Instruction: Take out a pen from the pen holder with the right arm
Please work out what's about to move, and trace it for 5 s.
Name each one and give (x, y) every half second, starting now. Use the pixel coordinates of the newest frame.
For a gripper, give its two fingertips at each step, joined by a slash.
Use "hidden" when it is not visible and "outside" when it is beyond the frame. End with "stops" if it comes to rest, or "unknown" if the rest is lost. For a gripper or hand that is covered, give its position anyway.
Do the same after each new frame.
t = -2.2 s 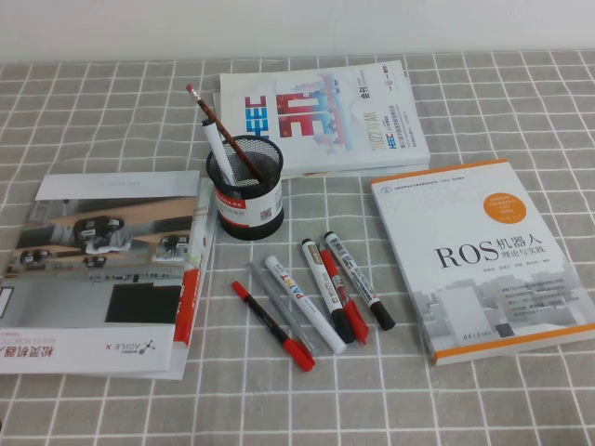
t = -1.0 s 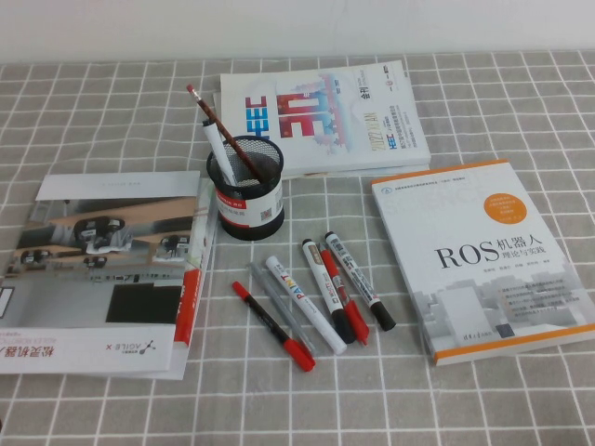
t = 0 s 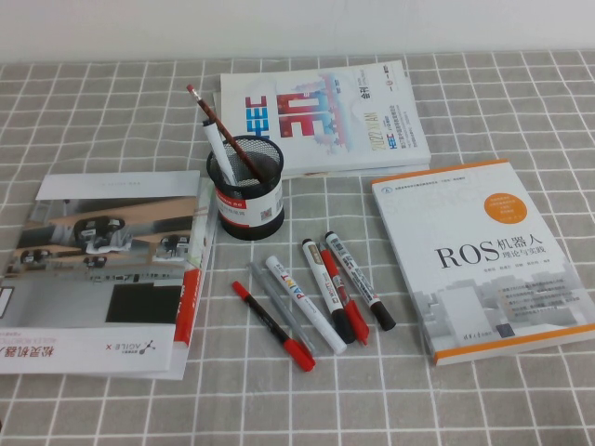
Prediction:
black robot gripper: outside outside outside outside outside outside (244, 261)/(271, 251) (211, 213)/(243, 203) (174, 152)/(210, 141) (171, 117)/(207, 107) (175, 95)/(211, 86)

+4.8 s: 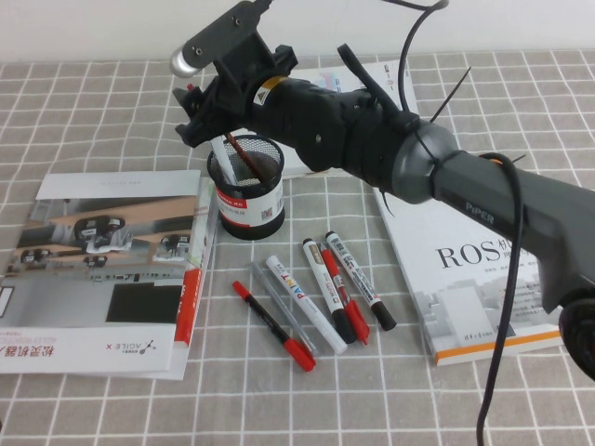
red-brown pencil: (232, 143) (232, 143) (232, 143) (232, 143) (232, 144) (231, 146) (232, 133) (235, 79) (308, 169) (376, 235) (376, 260)
white marker with black end: (225, 165) (225, 165) (225, 165) (225, 165) (225, 166) (226, 166) (238, 161) (254, 162) stops
black robot gripper: (176, 94)/(211, 85) (174, 99)/(210, 89) (172, 106)/(207, 97) (178, 104)/(203, 97) (184, 101)/(201, 96) (192, 98)/(201, 95) (186, 76)/(197, 72) (184, 11)/(196, 7) (245, 97)/(258, 91) (331, 176)/(346, 172) (342, 207)/(356, 204)

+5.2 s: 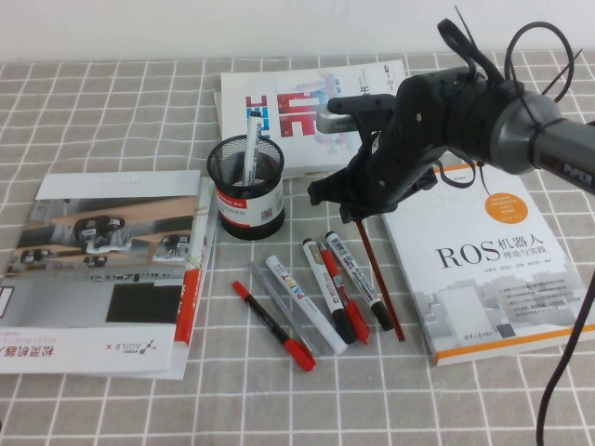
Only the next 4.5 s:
red-brown pencil: (376, 269) (378, 279) (379, 288) stops
black robot gripper: (347, 219)/(360, 216) (347, 233)/(362, 230) (340, 231)/(369, 228) (420, 283)/(450, 280) (522, 350)/(550, 348) outside outside outside outside outside

